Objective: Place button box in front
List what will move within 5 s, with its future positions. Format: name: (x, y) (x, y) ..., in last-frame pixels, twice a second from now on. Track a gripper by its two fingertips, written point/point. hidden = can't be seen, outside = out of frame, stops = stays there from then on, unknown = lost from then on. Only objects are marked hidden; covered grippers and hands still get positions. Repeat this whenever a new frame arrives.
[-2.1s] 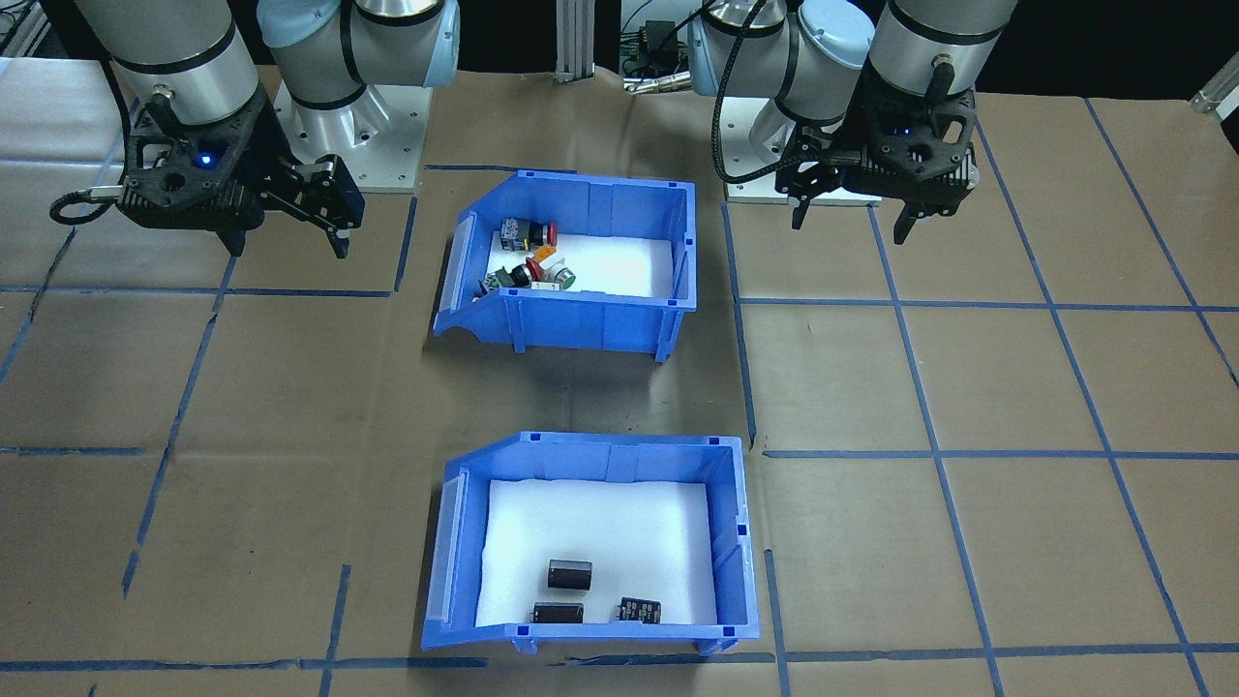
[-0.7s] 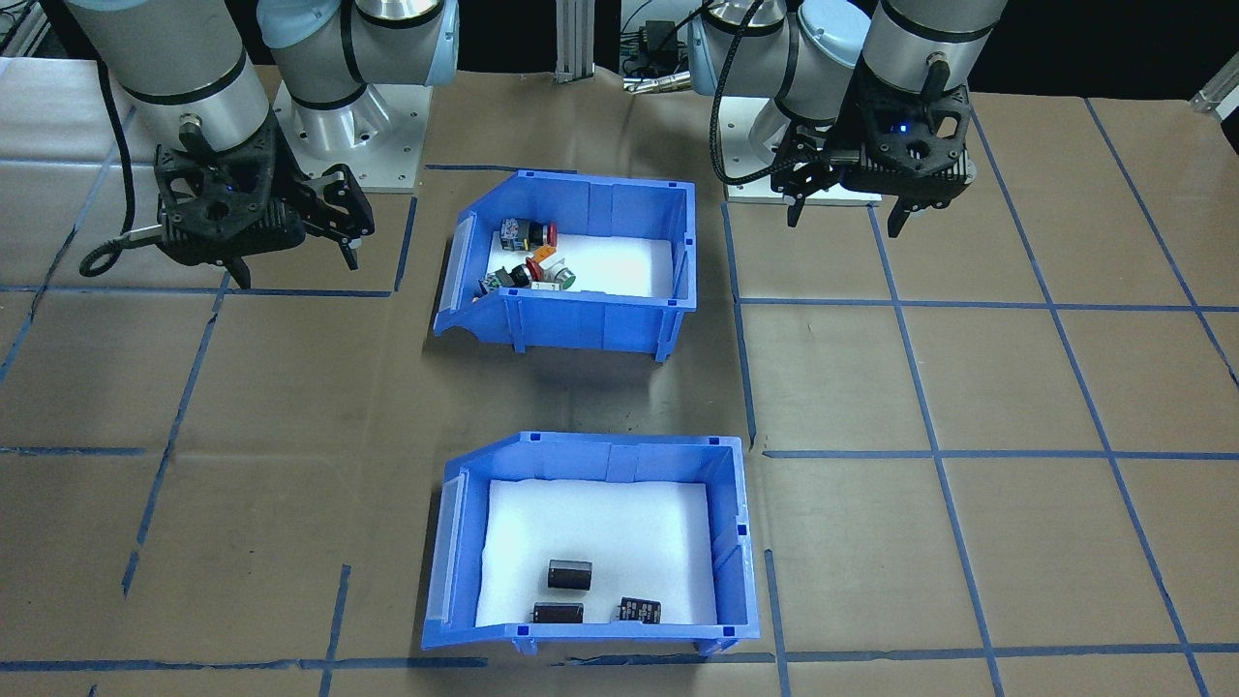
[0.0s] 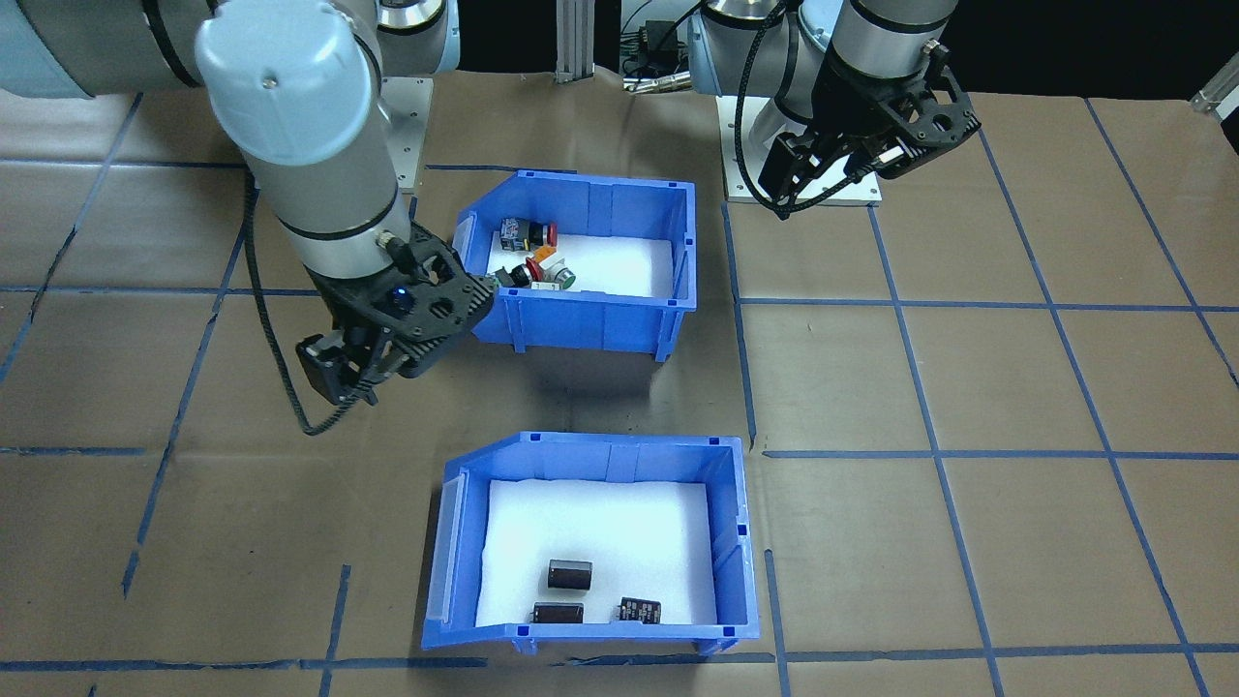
blue bin with push buttons: (569, 263) (569, 263) (569, 263) (569, 263) (569, 263) (570, 265) (572, 269) (574, 273) (576, 337) (579, 445) (581, 554)
blue bin with black capacitors: (591, 542) (591, 542) (591, 542) (591, 542) (591, 542) (548, 549) (447, 565) (347, 582) (278, 553) (233, 492) (188, 430)
robot's left gripper: (849, 179)/(783, 212) (755, 129)/(729, 183) (671, 132)/(665, 185) (637, 152)/(632, 199) (627, 170)/(621, 216) (611, 204)/(609, 227) (595, 207)/(595, 212) (591, 209)/(591, 209) (625, 249)/(625, 250) (633, 370)/(633, 370) (607, 467)/(607, 468)
robot's right gripper: (440, 329)/(367, 392) (510, 349)/(476, 427) (582, 375)/(572, 453) (628, 400)/(626, 475) (629, 435)/(628, 473) (609, 462)/(609, 468) (598, 466)/(598, 470) (445, 488)/(443, 493) (263, 455)/(260, 460) (216, 380)/(213, 384) (217, 342)/(215, 345)

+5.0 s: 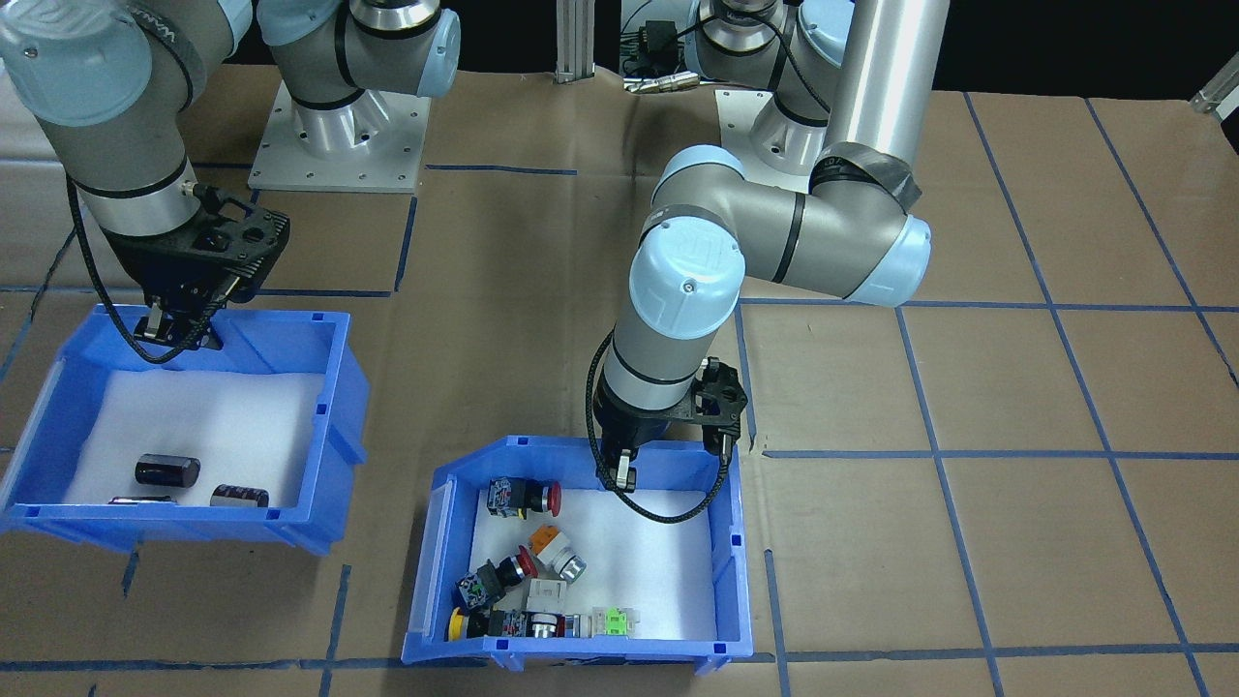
blue bin with black capacitors: (188, 430) (183, 416) (180, 404) (179, 396) (178, 388) (197, 364) (223, 335) (262, 313) (324, 306) (402, 308) (480, 310)
robot's left gripper: (607, 467)/(607, 468) (595, 484)/(595, 484) (590, 477)/(590, 481) (589, 472)/(588, 478) (592, 443)/(586, 498) (595, 436)/(589, 497) (647, 366)/(626, 433) (791, 257)/(740, 307) (884, 233)/(803, 240) (915, 233)/(825, 221) (905, 220)/(815, 214)
robot's right gripper: (217, 342)/(215, 345) (209, 327)/(207, 331) (210, 322)/(207, 326) (208, 320)/(206, 323) (206, 308)/(203, 312) (199, 288)/(196, 292) (237, 253)/(235, 256) (279, 240)/(277, 243) (344, 233)/(342, 236) (420, 229)/(419, 233) (492, 240)/(491, 244)

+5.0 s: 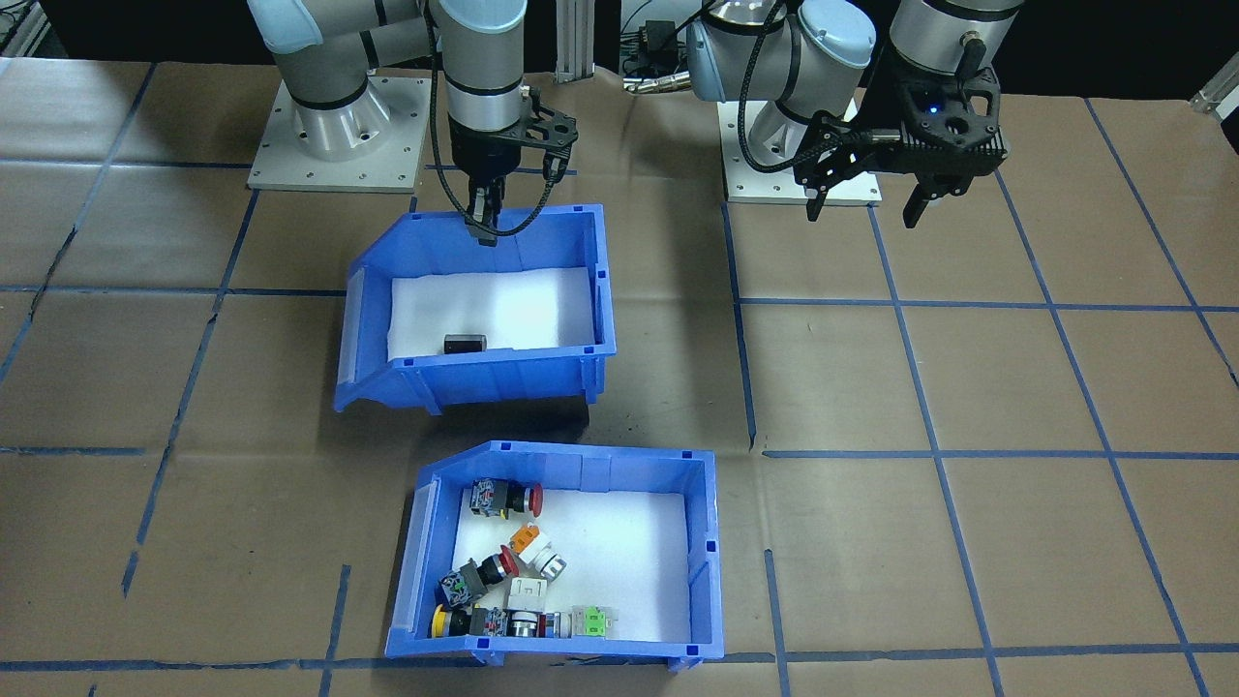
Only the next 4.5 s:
blue bin with black capacitors: (480, 310) (502, 317) stops
robot's left gripper: (905, 220)/(815, 214) (878, 205)/(786, 198) (859, 236)/(766, 226) (852, 237)/(760, 226) (846, 214)/(757, 204) stops
robot's right gripper: (492, 240)/(491, 244) (517, 247)/(516, 254) (526, 218)/(513, 266) (525, 206)/(509, 255) (485, 202)/(454, 253) (404, 237)/(335, 279) (366, 242)/(271, 257) (335, 247)/(236, 248) (321, 254)/(223, 250) (320, 253)/(222, 250)

